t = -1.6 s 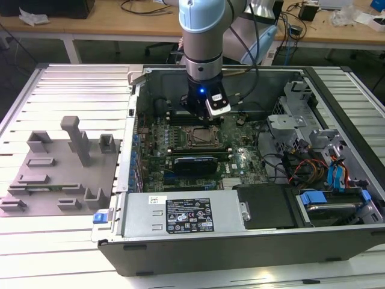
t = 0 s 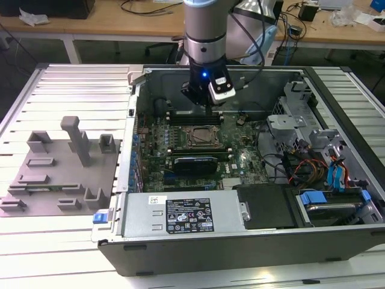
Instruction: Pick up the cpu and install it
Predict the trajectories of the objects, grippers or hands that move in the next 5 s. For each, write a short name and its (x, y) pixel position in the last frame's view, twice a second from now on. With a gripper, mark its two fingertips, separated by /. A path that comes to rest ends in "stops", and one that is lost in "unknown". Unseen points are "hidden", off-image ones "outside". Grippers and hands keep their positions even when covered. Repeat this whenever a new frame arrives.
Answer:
gripper: (209, 115)/(209, 115) (209, 114)/(209, 114) (208, 120)/(208, 120) (206, 124)/(205, 124) (206, 126)/(206, 126) (207, 130)/(206, 130) (207, 130)/(206, 130) (207, 130)/(206, 130) (207, 131)/(207, 131) (207, 132)/(207, 132) (207, 134)/(207, 134)

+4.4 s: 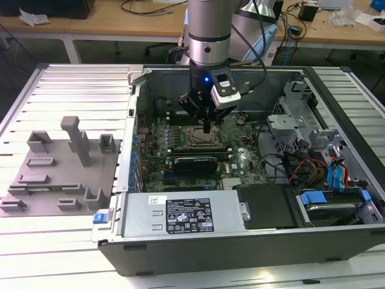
gripper: (207, 132)/(207, 132) (207, 134)/(207, 134) (207, 135)/(207, 135) (207, 136)/(207, 136) (206, 137)/(206, 137) (205, 137)/(205, 137) (205, 137)/(205, 137) (203, 138)/(203, 138) stops

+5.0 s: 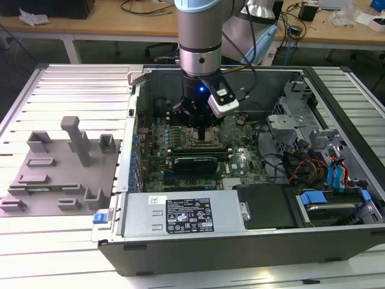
gripper: (202, 139)/(201, 139) (202, 140)/(201, 140) (201, 141)/(201, 141) (200, 142)/(200, 142) (199, 142)/(199, 142) (198, 143)/(198, 143) (197, 144)/(197, 144) (195, 144)/(195, 144) (193, 145)/(192, 145) stops

